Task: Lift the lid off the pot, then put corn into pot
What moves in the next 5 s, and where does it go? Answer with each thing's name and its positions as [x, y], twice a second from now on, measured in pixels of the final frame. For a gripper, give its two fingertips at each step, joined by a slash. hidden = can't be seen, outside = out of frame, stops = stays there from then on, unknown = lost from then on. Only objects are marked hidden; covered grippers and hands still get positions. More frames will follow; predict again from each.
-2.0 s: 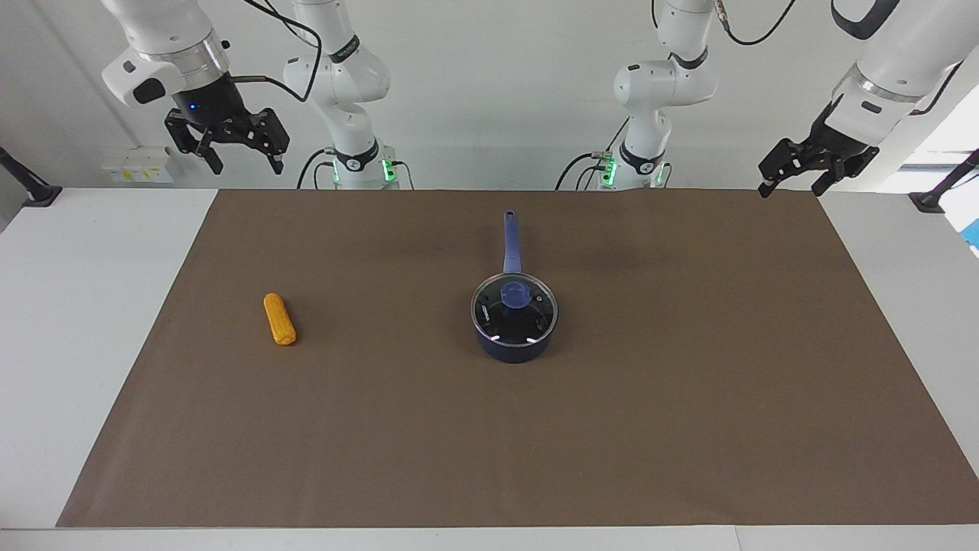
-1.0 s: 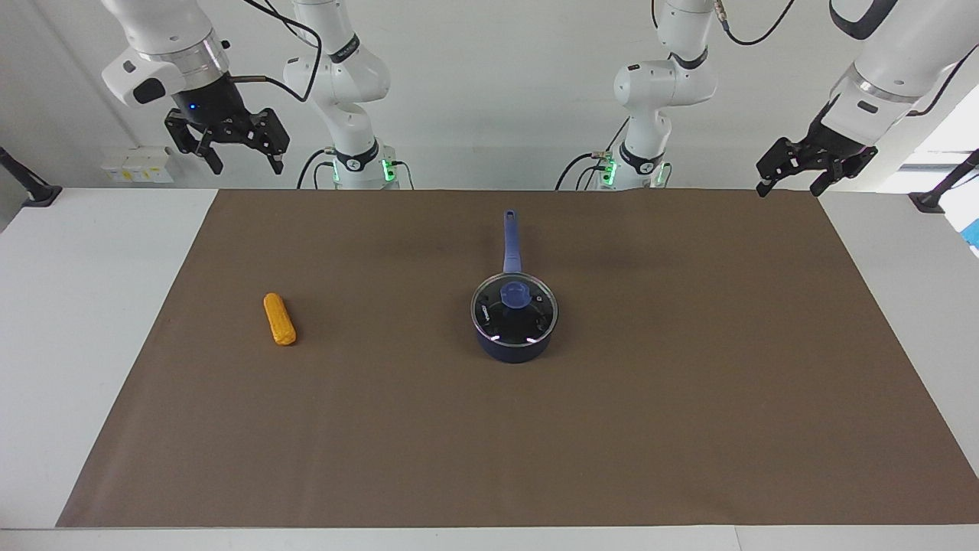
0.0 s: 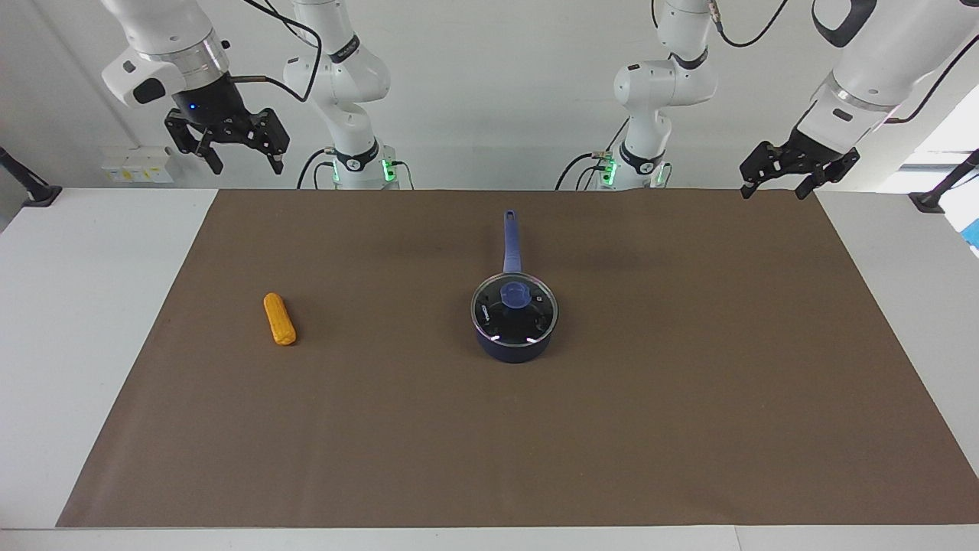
glass lid with blue knob: [514, 308] [514, 308] [514, 308] [514, 308] [514, 308] [514, 308] [514, 308] [514, 308] [514, 308] [517, 307] [544, 300]
robot's left gripper: [748, 194]/[798, 195] [714, 206]/[765, 209] [674, 223]/[724, 230] [625, 244]/[674, 255] [560, 261]/[607, 268] [508, 282]/[553, 282] [490, 299]/[533, 294] [493, 302]/[535, 292] [499, 303]/[530, 294] [501, 302]/[529, 294] [522, 289]/[550, 281]
robot's right gripper: [221, 170]/[277, 170] [221, 170]/[277, 170] [221, 170]/[277, 170] [221, 170]/[277, 170] [221, 170]/[277, 170] [221, 170]/[277, 170] [221, 170]/[277, 170] [228, 222]/[282, 220] [230, 304]/[278, 289] [251, 327]/[291, 304] [259, 335]/[296, 312]

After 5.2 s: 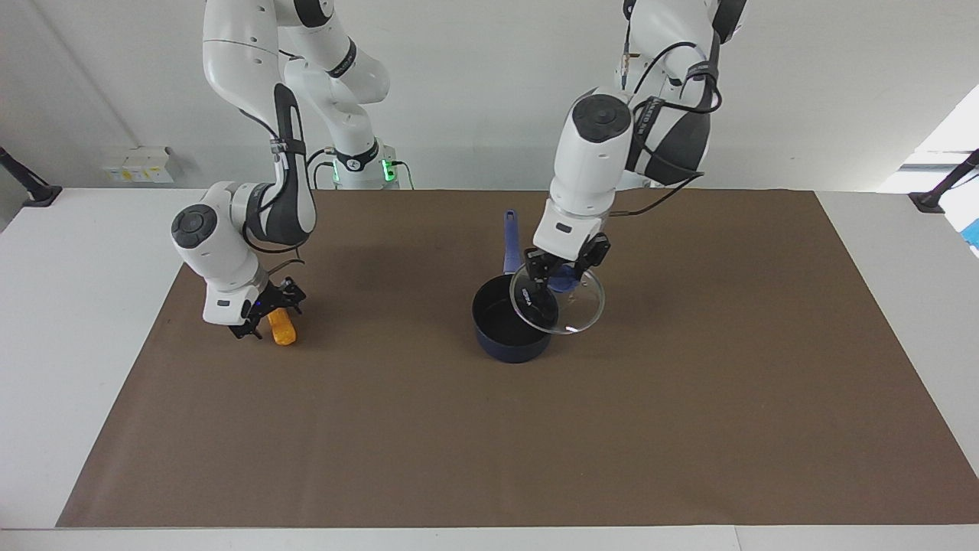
glass lid with blue knob: [557, 297] [657, 292] [744, 278] [763, 255] [742, 238] [732, 257] [724, 280] [722, 288] stops
yellow corn cob: [280, 318] [280, 318] [262, 304] [302, 286] [386, 277] [460, 294] [514, 314] [514, 320] stops
robot's left gripper: [547, 286]/[577, 279] [646, 277]/[680, 276] [747, 264]/[783, 268] [756, 230]/[790, 234] [735, 224]/[766, 228] [731, 246]/[759, 248] [719, 272]/[745, 273] [715, 281]/[754, 282] [734, 292]/[775, 287] [738, 272]/[785, 269] [756, 236]/[805, 233]
robot's right gripper: [260, 335]/[296, 312] [273, 329]/[288, 322] [257, 314]/[274, 307] [267, 280]/[287, 277] [387, 276]/[405, 276] [471, 287]/[489, 287] [509, 315]/[526, 314] [506, 322]/[523, 321] [504, 321]/[520, 320] [488, 321]/[531, 320] [417, 307]/[466, 309]

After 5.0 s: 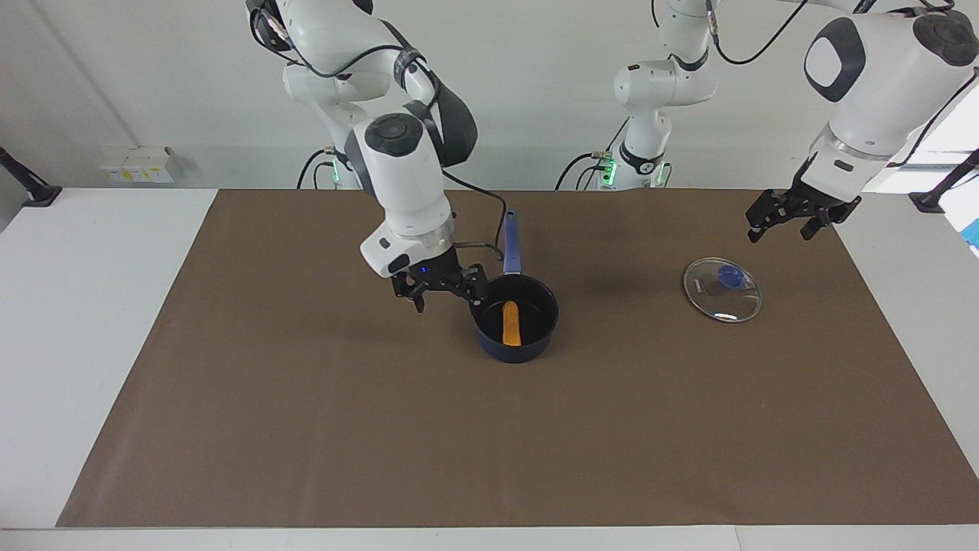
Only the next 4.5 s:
robot's left gripper: [755, 239]/[804, 236] [765, 199]/[816, 197] [766, 192]/[817, 190] [755, 192]/[807, 191] [755, 192]/[807, 190] [757, 193]/[809, 192] [765, 194]/[817, 192] stops
robot's right gripper: [424, 310]/[473, 312] [351, 276]/[402, 282] [313, 214]/[367, 222] [258, 166]/[309, 179] [189, 132]/[239, 142] [186, 137]/[238, 146] [187, 138]/[240, 145] [179, 138]/[232, 145] [189, 141]/[242, 146] [200, 155]/[252, 161]

